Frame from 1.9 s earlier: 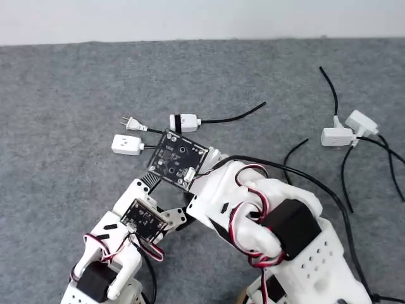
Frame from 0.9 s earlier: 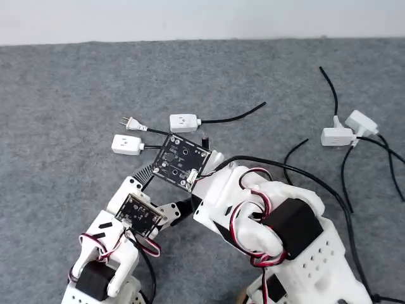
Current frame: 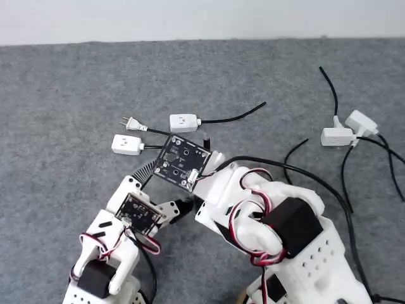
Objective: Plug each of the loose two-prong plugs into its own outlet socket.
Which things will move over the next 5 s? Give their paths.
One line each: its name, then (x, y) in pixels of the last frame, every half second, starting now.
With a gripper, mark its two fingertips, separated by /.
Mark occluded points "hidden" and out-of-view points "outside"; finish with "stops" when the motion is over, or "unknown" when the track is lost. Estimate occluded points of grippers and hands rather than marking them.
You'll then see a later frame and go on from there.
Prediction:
left gripper: (159, 160)/(200, 191) (156, 155)/(198, 185) (153, 151)/(195, 178) (150, 147)/(193, 174) stops
right gripper: (196, 201)/(204, 193) (204, 205)/(213, 197) (213, 209)/(222, 201) (220, 213)/(229, 205) (218, 216)/(227, 208) (214, 221)/(223, 213) (218, 225)/(227, 217) (218, 225)/(227, 217) (221, 223)/(230, 215) (227, 215)/(237, 207) (226, 201)/(235, 193)

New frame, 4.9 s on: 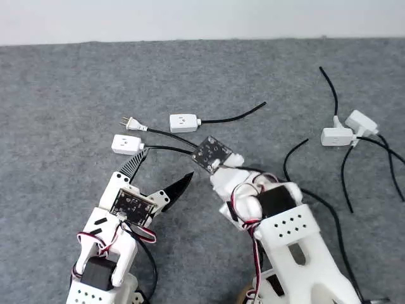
left gripper: (150, 148)/(194, 172) (151, 149)/(196, 174) (160, 153)/(202, 179) (161, 156)/(203, 181) (171, 159)/(211, 187) (156, 152)/(197, 178) (128, 142)/(175, 157) (117, 139)/(166, 149) stops
right gripper: (226, 203)/(235, 195) (225, 194)/(234, 187) (214, 200)/(223, 192) (213, 201)/(222, 192) (211, 206)/(232, 184) (209, 216)/(233, 192) (209, 222)/(232, 200) (208, 224)/(231, 201) (205, 228)/(227, 204) (202, 232)/(222, 208) (202, 232)/(220, 209)

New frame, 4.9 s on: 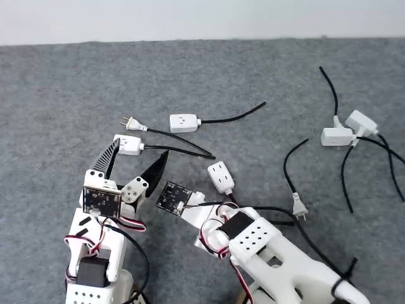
left gripper: (120, 138)/(169, 149) (120, 138)/(169, 149) (120, 138)/(169, 149) (120, 138)/(169, 149) (128, 142)/(175, 156) (144, 148)/(188, 170) (150, 150)/(193, 175) (151, 150)/(194, 175) (153, 151)/(196, 175) (155, 151)/(197, 177) (154, 150)/(197, 173)
right gripper: (202, 233)/(221, 209) (202, 227)/(216, 209) (203, 223)/(213, 210) (205, 221)/(213, 212) (210, 216)/(219, 207) (210, 209)/(218, 200) (205, 199)/(214, 190) (205, 196)/(214, 188) (204, 193)/(213, 185) (208, 192)/(217, 184) (228, 185)/(238, 178)

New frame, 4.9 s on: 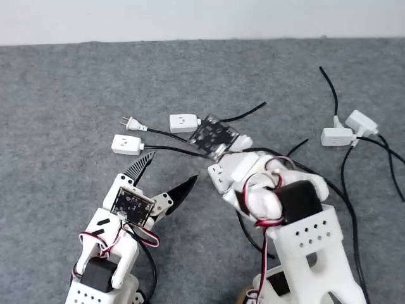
white two-prong plug with black cord: hidden (235, 172) (247, 192) hidden hidden hidden hidden hidden (215, 184) (214, 186) (211, 190)
left gripper: (156, 151)/(199, 174) (146, 146)/(191, 167) (144, 145)/(189, 165) (144, 144)/(189, 165) (144, 144)/(189, 165) (144, 144)/(189, 165) (144, 145)/(189, 165) (149, 148)/(193, 170) (155, 152)/(198, 176) (157, 152)/(201, 177) (159, 153)/(202, 178)
right gripper: (227, 186)/(237, 179) (234, 179)/(244, 173) (242, 189)/(254, 186) (243, 194)/(255, 191) (242, 197)/(254, 193) (241, 196)/(253, 192) (237, 192)/(248, 187) (223, 190)/(233, 183) (213, 191)/(221, 182) (212, 192)/(221, 184) (209, 197)/(218, 188)

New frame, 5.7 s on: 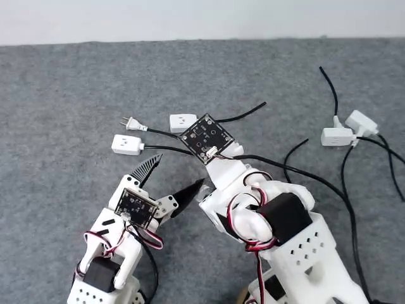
white two-prong plug with black cord: (207, 196) hidden hidden hidden (231, 175) (229, 178) (227, 181) (228, 181) stops
right gripper: (206, 203)/(215, 194) (207, 197)/(216, 189) (209, 183)/(219, 177) (223, 177)/(234, 171) (228, 178)/(239, 173) (226, 182)/(237, 176) stops

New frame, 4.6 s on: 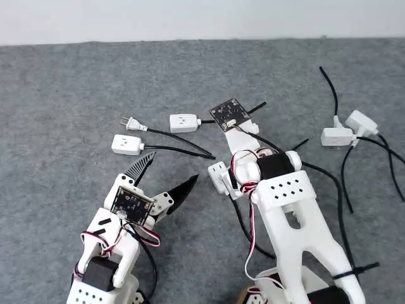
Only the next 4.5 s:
white outlet socket with black cord: (221, 177) (221, 177) (221, 177) (221, 177) (221, 177) (221, 177) (220, 177) (218, 172) (217, 168) (218, 168)

